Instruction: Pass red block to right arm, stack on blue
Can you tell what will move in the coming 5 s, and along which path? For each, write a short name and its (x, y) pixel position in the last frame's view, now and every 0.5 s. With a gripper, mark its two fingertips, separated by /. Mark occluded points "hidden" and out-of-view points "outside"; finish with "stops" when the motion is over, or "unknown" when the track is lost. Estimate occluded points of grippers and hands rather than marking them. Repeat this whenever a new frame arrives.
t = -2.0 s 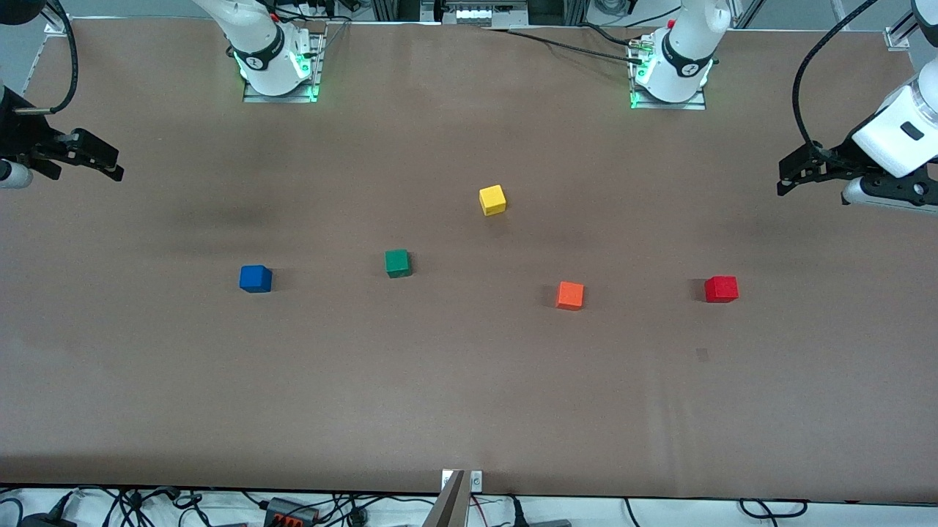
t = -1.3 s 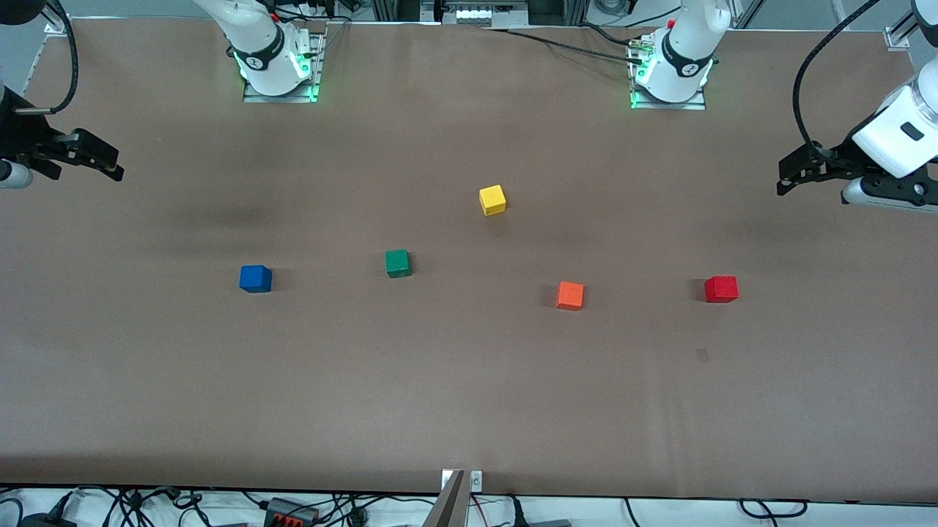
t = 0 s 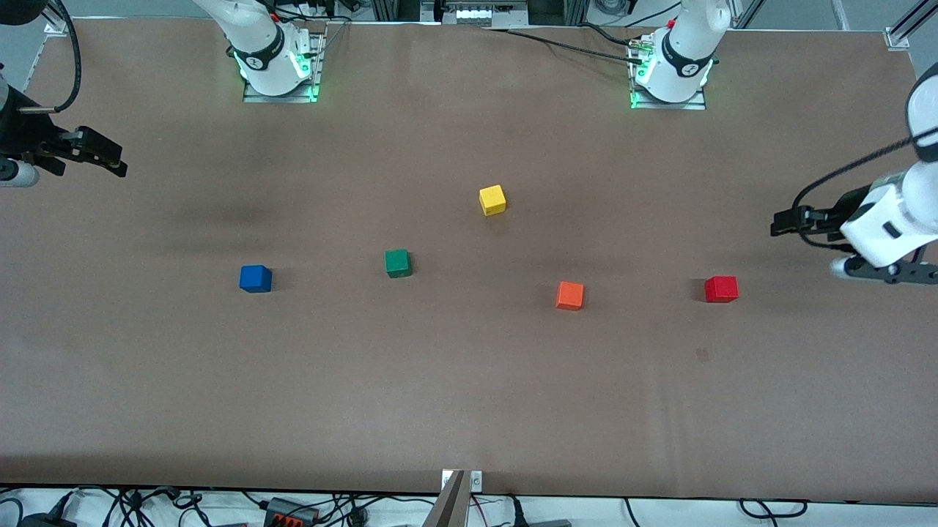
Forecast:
red block: (721, 288) (721, 288) (721, 288) (721, 288) (721, 291) (725, 291) (730, 265) (674, 254) (597, 249) (520, 242) (462, 238)
robot's left gripper: (772, 231)/(824, 236) (743, 269)/(787, 273) (712, 280)/(752, 284) (701, 284)/(739, 288) (706, 290)/(730, 292) (714, 295)/(737, 299) (723, 261)/(747, 271) (676, 231)/(696, 250) (594, 234)/(595, 262) (516, 230)/(512, 260) (455, 224)/(457, 256)
robot's right gripper: (65, 170)/(122, 172) (66, 170)/(122, 172) (68, 171)/(124, 173) (69, 172)/(125, 173) (72, 173)/(127, 174) (106, 184)/(156, 183) (200, 199)/(235, 193) (269, 210)/(288, 204) (306, 221)/(315, 219) (328, 232)/(328, 234) (345, 234)/(336, 231)

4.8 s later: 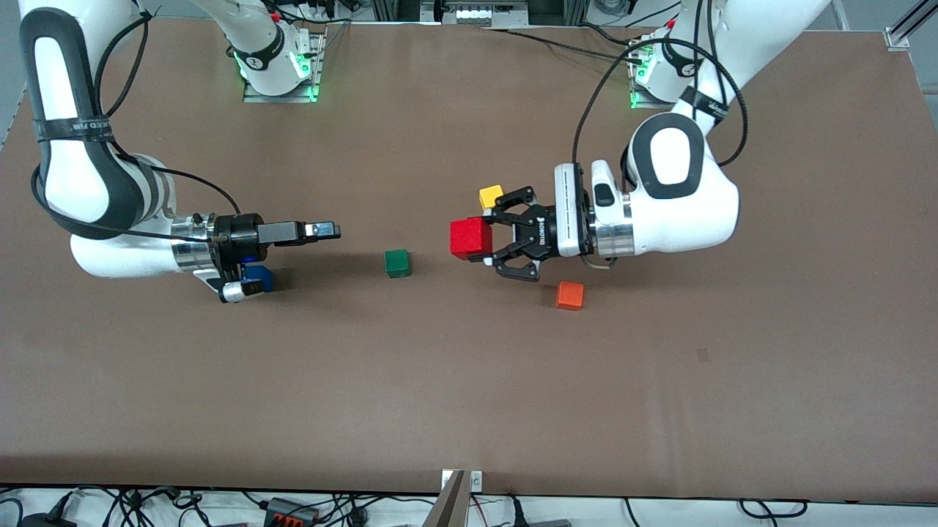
red block: (471, 237) (443, 240) (422, 232) (409, 226) (406, 224) (406, 225) (407, 226) (401, 229) (381, 233) (309, 242) (257, 251)
robot's left gripper: (468, 225)/(468, 257) (439, 229)/(442, 261) (415, 221)/(420, 253) (403, 213)/(407, 244) (402, 214)/(407, 245) (402, 215)/(407, 246) (403, 217)/(408, 248) (410, 210)/(418, 261) (427, 216)/(436, 271) (503, 215)/(499, 269) (537, 207)/(530, 255)
robot's right gripper: (340, 231)/(335, 229) (352, 233)/(343, 228) (382, 227)/(375, 219) (400, 230)/(392, 225) (407, 234)/(402, 231) (409, 232)/(404, 229) (412, 231)/(409, 228) (413, 231)/(409, 228) (384, 235)/(387, 230) (302, 249)/(314, 242) (224, 255)/(245, 248)

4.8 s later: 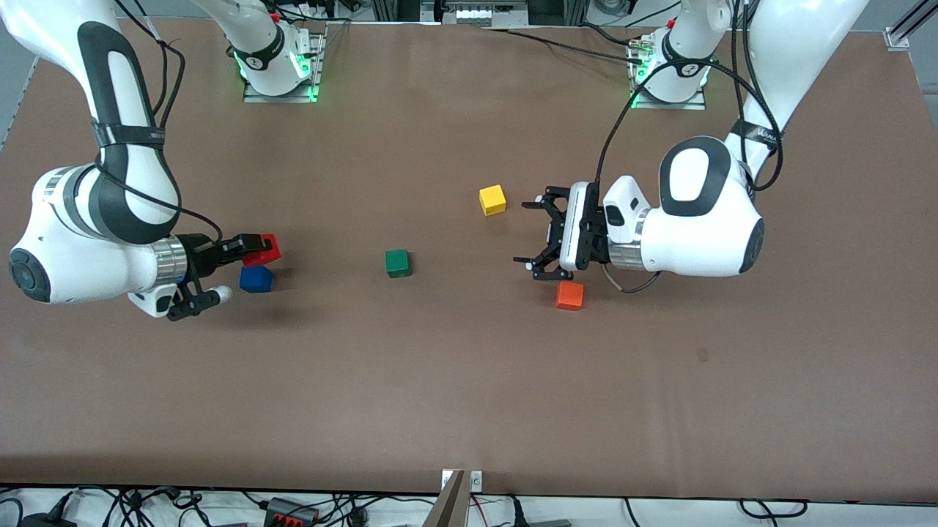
red block: (261, 249) (250, 255) (239, 261) (241, 266) stops
robot's left gripper: (524, 207)/(516, 256) (569, 207)/(570, 252) (639, 243)/(664, 279) (667, 257)/(714, 269) (744, 264)/(799, 265) (780, 204)/(842, 205) (780, 204)/(840, 208) (778, 201)/(839, 207) (777, 195)/(838, 202) stops
robot's right gripper: (247, 252)/(266, 244) (206, 262)/(230, 257) (222, 261)/(247, 261) (229, 266)/(253, 267) (228, 267)/(252, 268) (229, 268)/(252, 268) (230, 267)/(254, 267) (230, 267)/(256, 267) (203, 265)/(247, 267) (151, 254)/(203, 258) (102, 244)/(158, 252)

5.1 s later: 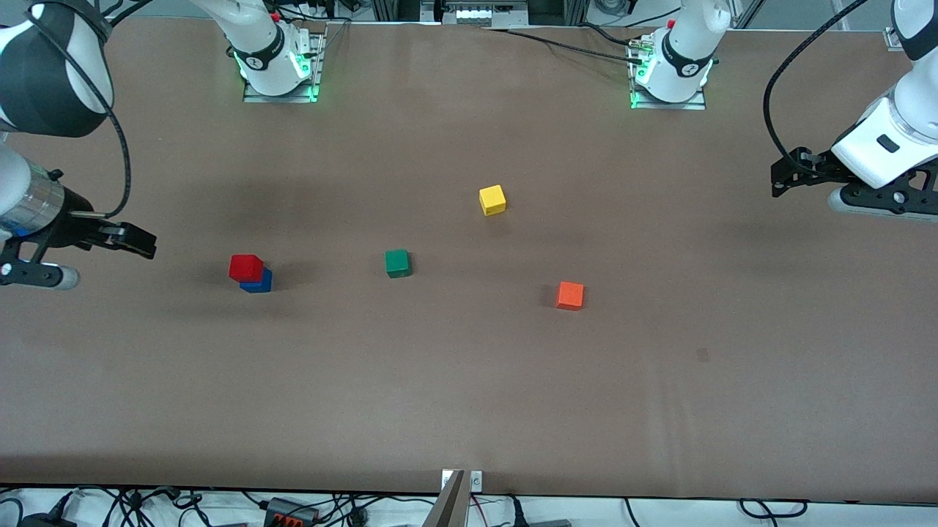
robot's right gripper: (92, 244)/(149, 252) (22, 223)/(79, 231) (33, 210)/(90, 216) (50, 195)/(105, 200) (50, 188)/(107, 192) (47, 183)/(104, 187) (50, 180)/(106, 185) (56, 174)/(112, 178) (60, 175)/(116, 178) (64, 177)/(121, 179) (66, 177)/(124, 179)

